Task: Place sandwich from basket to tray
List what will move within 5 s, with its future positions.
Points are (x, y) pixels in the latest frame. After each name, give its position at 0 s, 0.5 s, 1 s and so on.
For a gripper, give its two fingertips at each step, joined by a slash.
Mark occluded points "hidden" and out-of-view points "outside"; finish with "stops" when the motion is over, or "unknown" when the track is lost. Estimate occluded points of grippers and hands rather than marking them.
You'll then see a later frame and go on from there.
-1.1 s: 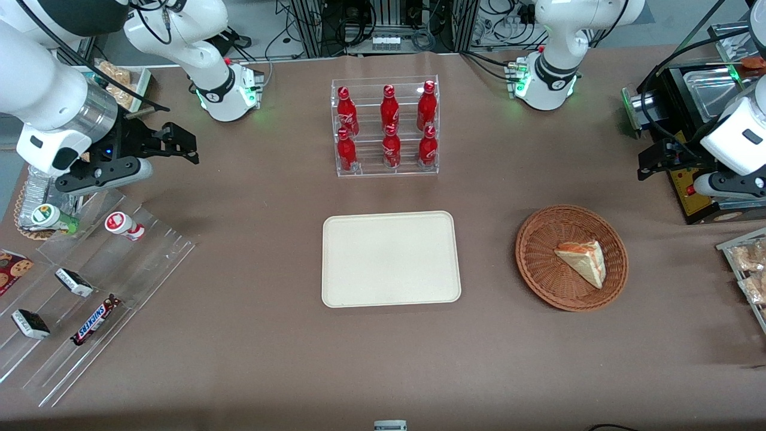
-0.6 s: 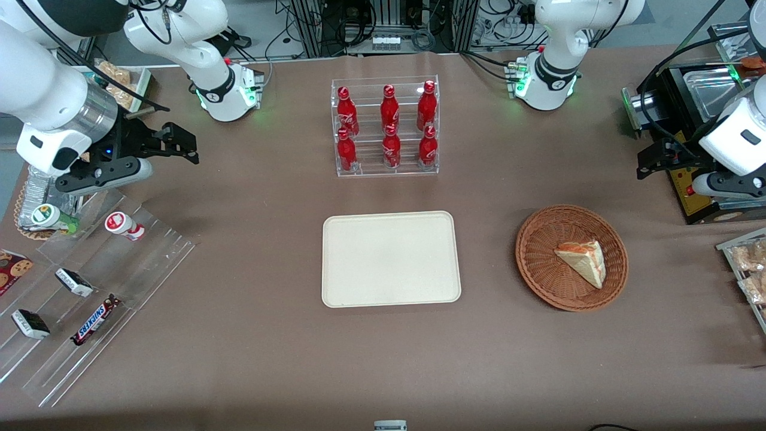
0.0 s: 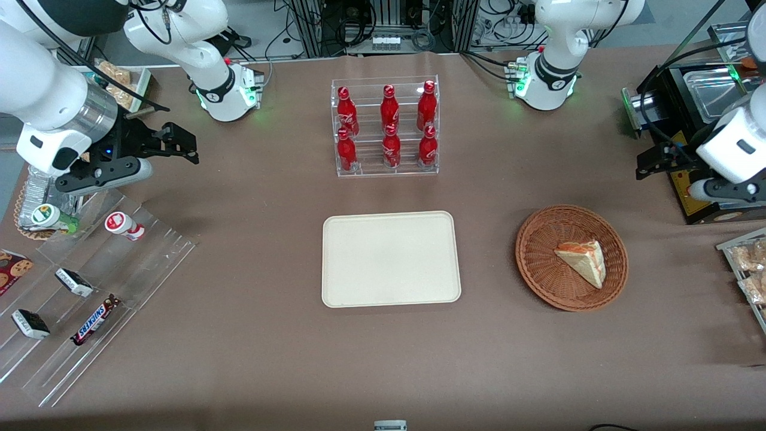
triangular sandwich: (583, 261) (583, 261) (583, 261) (583, 261) (571, 263) (511, 266) (431, 264) (400, 261) stops
gripper: (639, 175)/(688, 178) (599, 219)/(638, 216) (583, 239)/(615, 227) (580, 261)/(596, 238) (585, 258)/(590, 250) (516, 255)/(520, 252) (414, 247)/(418, 245) (395, 245)/(399, 244) (384, 252)/(404, 247) (434, 250)/(471, 238) (514, 245)/(554, 236)

